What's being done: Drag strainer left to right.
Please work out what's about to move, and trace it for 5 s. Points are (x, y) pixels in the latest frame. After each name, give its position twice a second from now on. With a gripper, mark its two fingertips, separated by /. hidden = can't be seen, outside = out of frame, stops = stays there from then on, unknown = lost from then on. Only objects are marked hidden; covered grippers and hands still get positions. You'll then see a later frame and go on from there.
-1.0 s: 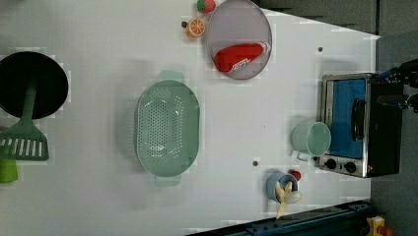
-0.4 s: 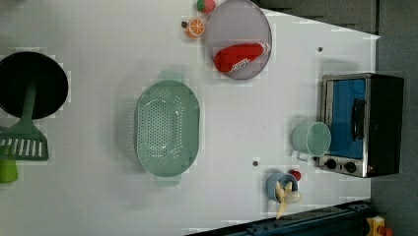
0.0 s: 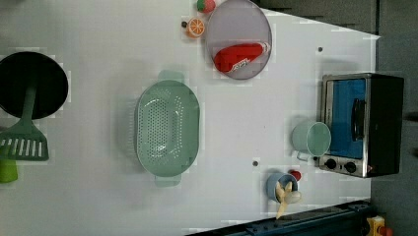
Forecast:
green oval strainer: (167, 128) (167, 128) (167, 128) (170, 129) (181, 129) (192, 125) (203, 122) (229, 121) (255, 120) (271, 122) (276, 124)
black robot gripper: (404, 117)/(416, 164) (236, 134)/(253, 169) (178, 131)/(191, 167) (169, 126)/(177, 158) (183, 121)/(188, 152) (197, 116)/(201, 146) (212, 110)/(214, 140) (236, 111)/(237, 139) (259, 111)/(260, 138) (274, 112)/(276, 138) (278, 115)/(281, 140)

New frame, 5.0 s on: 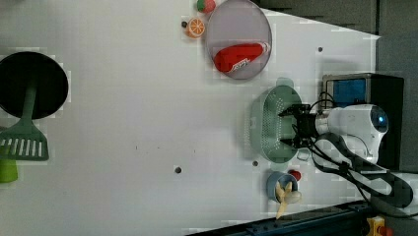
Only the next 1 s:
black robot gripper: (278, 115)/(280, 140) (286, 114)/(294, 139) (344, 104)/(354, 132)

